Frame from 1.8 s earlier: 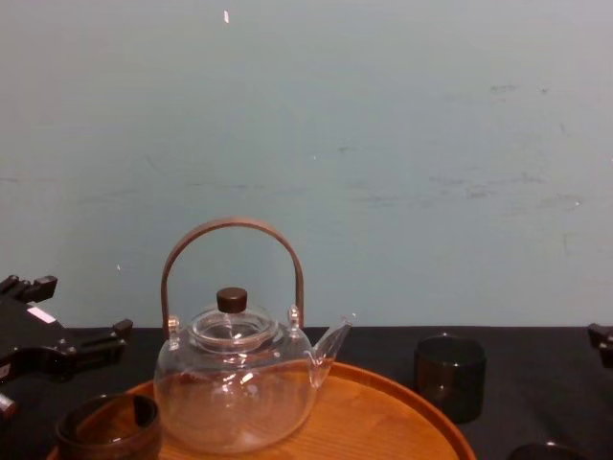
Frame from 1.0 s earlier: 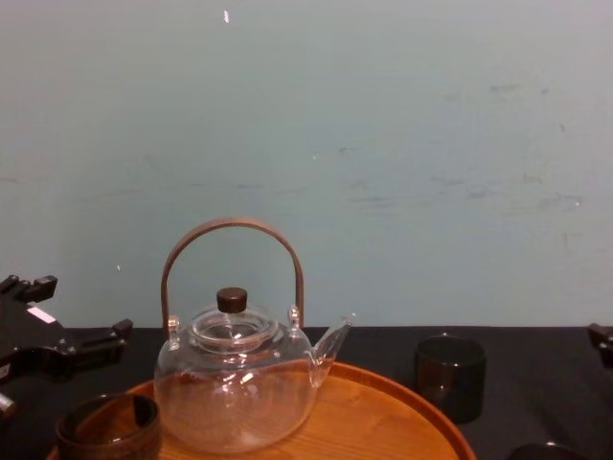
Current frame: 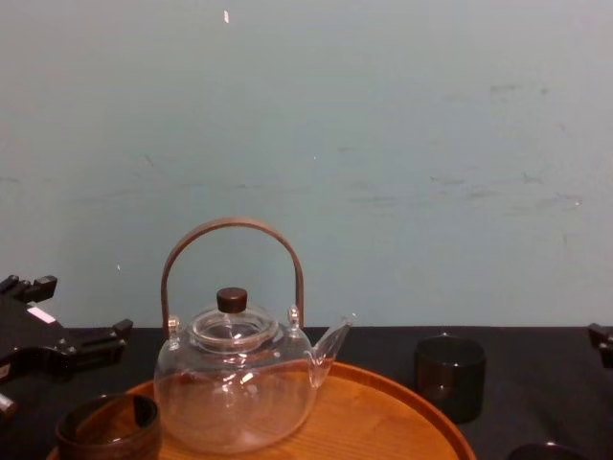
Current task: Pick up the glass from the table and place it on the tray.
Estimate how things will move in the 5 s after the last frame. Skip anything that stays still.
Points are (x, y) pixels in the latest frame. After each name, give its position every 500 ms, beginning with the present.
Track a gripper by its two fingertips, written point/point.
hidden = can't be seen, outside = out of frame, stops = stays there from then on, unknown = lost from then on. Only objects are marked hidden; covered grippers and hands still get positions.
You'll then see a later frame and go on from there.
right gripper: (611, 297)/(591, 333) (611, 306)/(598, 343) outside outside outside outside outside outside outside (570, 458)/(535, 458) (564, 457)/(528, 458)

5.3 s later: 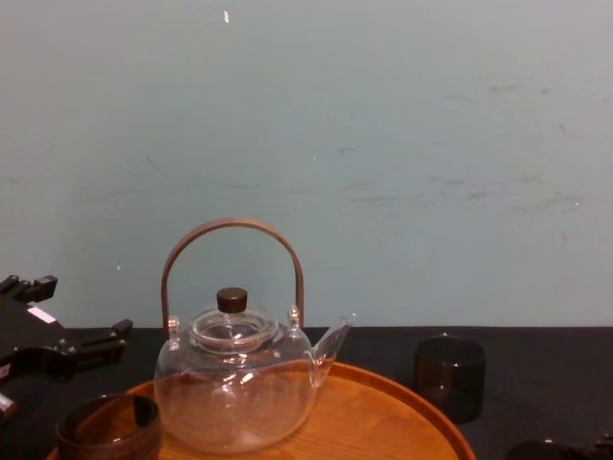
dark tinted glass: (545, 458) (546, 444) (539, 422) (499, 387) (430, 402) (389, 441) (373, 458) (365, 458) (363, 458) stops
right gripper: (561, 457)/(525, 458) (564, 417)/(524, 445) (559, 376)/(515, 424) (514, 340)/(470, 391) (444, 353)/(401, 410) (399, 392)/(360, 453) (380, 427)/(345, 458) (368, 449)/(337, 458) (365, 457)/(334, 458) (367, 457)/(333, 458) (374, 453)/(337, 458)

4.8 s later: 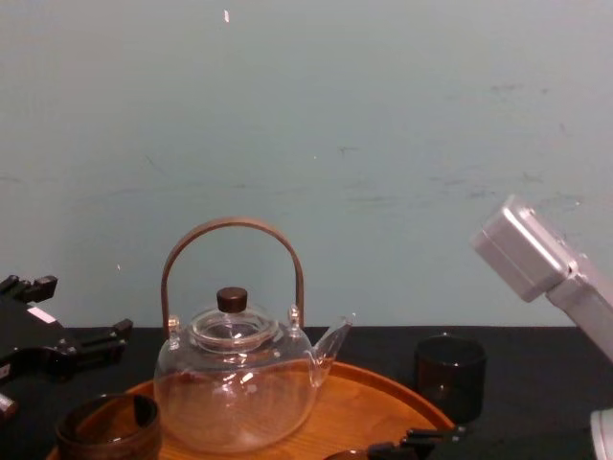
right gripper: (370, 456)/(333, 458) (379, 449)/(343, 458) (441, 457)/(404, 458) (515, 437)/(476, 449) (597, 398)/(557, 432) (603, 360)/(553, 391) (575, 347)/(520, 372) (551, 343)/(497, 369) (529, 341)/(476, 367) (507, 339)/(455, 365) (490, 337)/(438, 363)

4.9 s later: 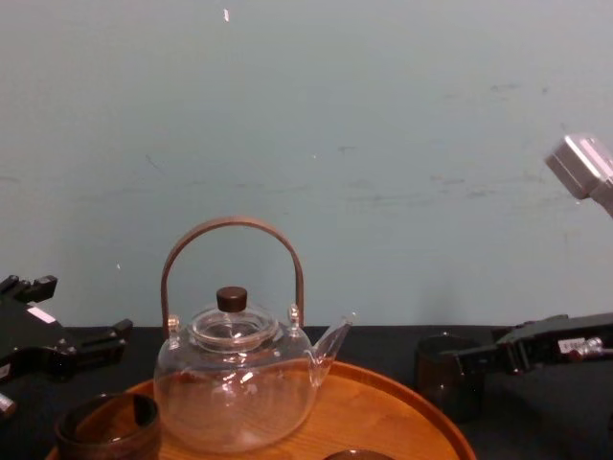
dark tinted glass: (449, 378) (449, 378) (449, 378) (449, 378) (449, 378) (450, 370) (447, 348) (427, 325) (400, 353) (388, 380) (384, 400)
right gripper: (493, 337)/(441, 363) (479, 334)/(427, 360) (473, 340)/(422, 366) (469, 344)/(420, 369) (467, 345)/(420, 370) (467, 337)/(423, 361) (469, 312)/(426, 338) (451, 285)/(409, 316) (421, 309)/(384, 349) (407, 335)/(368, 377) (401, 356)/(362, 396)

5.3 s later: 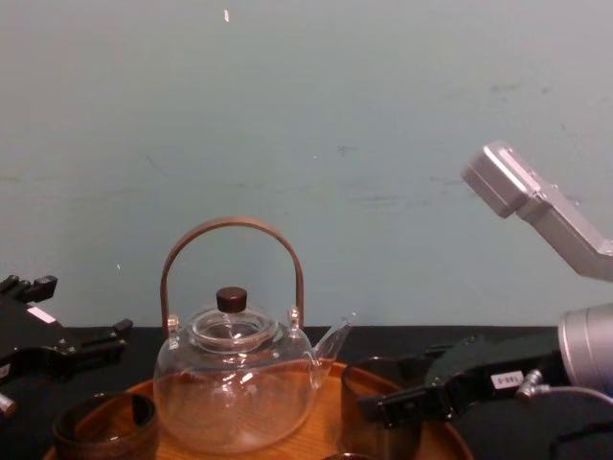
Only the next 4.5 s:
right gripper: (400, 367)/(360, 407) (402, 373)/(362, 415) (405, 371)/(361, 415) (410, 369)/(366, 416) (449, 365)/(409, 413) (514, 334)/(474, 380) (567, 309)/(521, 348) (605, 299)/(549, 331) (611, 302)/(555, 332) (611, 307)/(555, 338)

